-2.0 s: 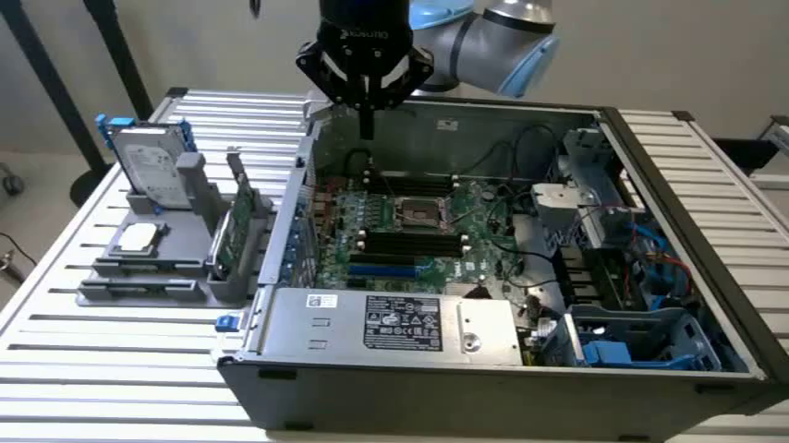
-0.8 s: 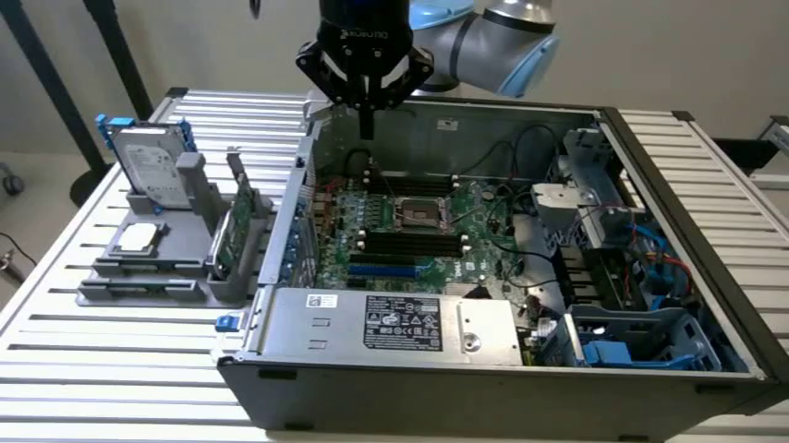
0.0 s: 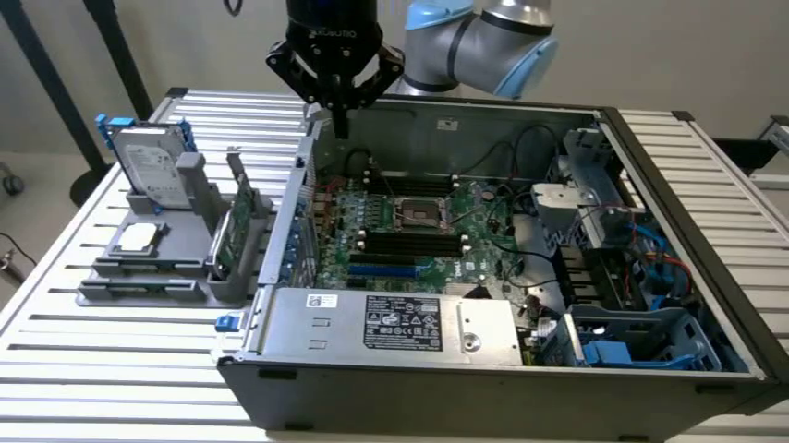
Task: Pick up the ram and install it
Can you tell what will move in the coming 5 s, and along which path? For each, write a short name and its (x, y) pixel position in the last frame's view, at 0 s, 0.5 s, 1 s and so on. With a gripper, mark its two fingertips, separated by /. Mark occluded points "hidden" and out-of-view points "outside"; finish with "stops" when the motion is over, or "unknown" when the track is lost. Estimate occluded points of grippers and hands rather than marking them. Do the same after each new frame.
gripper: (348, 133)/(347, 133) (327, 134)/(326, 134) (306, 136)/(305, 136) (287, 140)/(286, 140) (271, 145)/(271, 145) (253, 150)/(252, 150) (230, 153)/(230, 153) (207, 155)/(207, 155) (185, 156)/(184, 156) (162, 157)/(162, 157) (139, 158)/(139, 158)

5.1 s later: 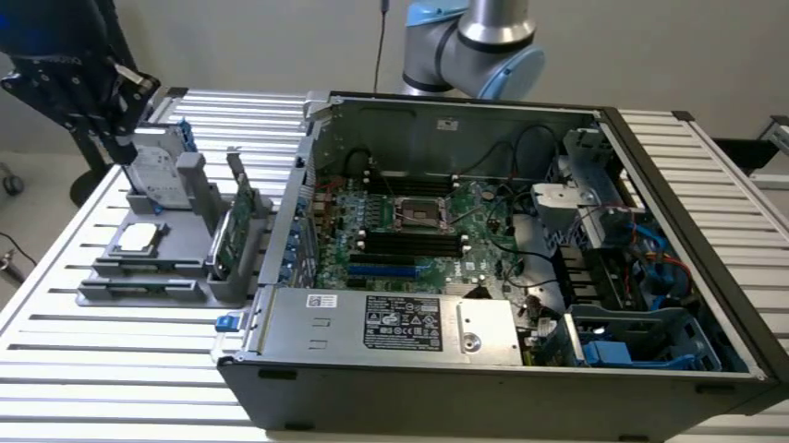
gripper: (135, 158)/(134, 158) (112, 158)/(111, 158) (90, 158)/(90, 158) (85, 159)/(84, 159) stops

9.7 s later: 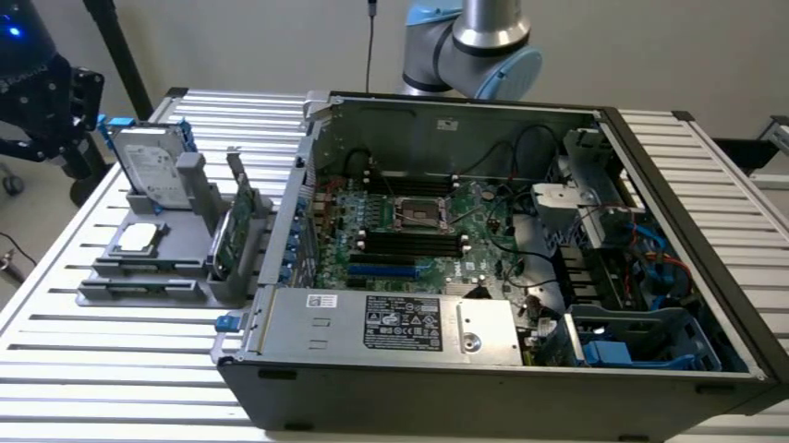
gripper: (83, 174)/(83, 174) (84, 176)/(83, 176) (85, 178)/(84, 179) (85, 182)/(85, 182) (87, 186)/(87, 187) (88, 189)/(87, 190) (95, 191)/(82, 204) (102, 194)/(80, 215) (106, 199)/(83, 223) (109, 205)/(87, 229) (112, 211)/(91, 235)

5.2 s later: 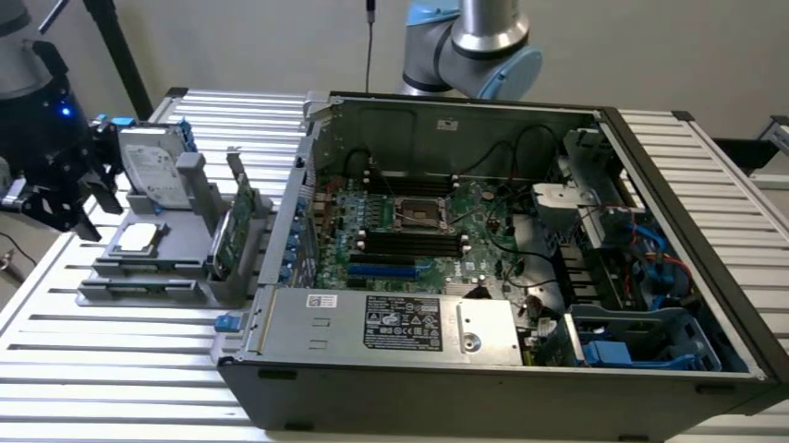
gripper: (114, 214)/(92, 238) (116, 220)/(95, 244) (119, 226)/(99, 250) (121, 232)/(102, 256) (124, 238)/(105, 262) (126, 244)/(108, 268) (128, 250)/(110, 274) (129, 257)/(112, 281) (131, 262)/(113, 287) (133, 265)/(117, 291) (135, 269)/(119, 294)

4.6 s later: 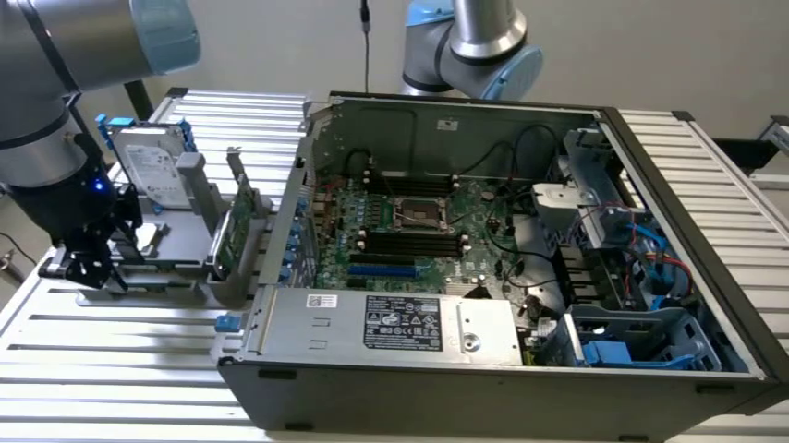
gripper: (134, 266)/(117, 291) (136, 270)/(120, 295) (137, 273)/(122, 299) (138, 274)/(122, 300) (140, 274)/(125, 300) (141, 274)/(127, 300) stops

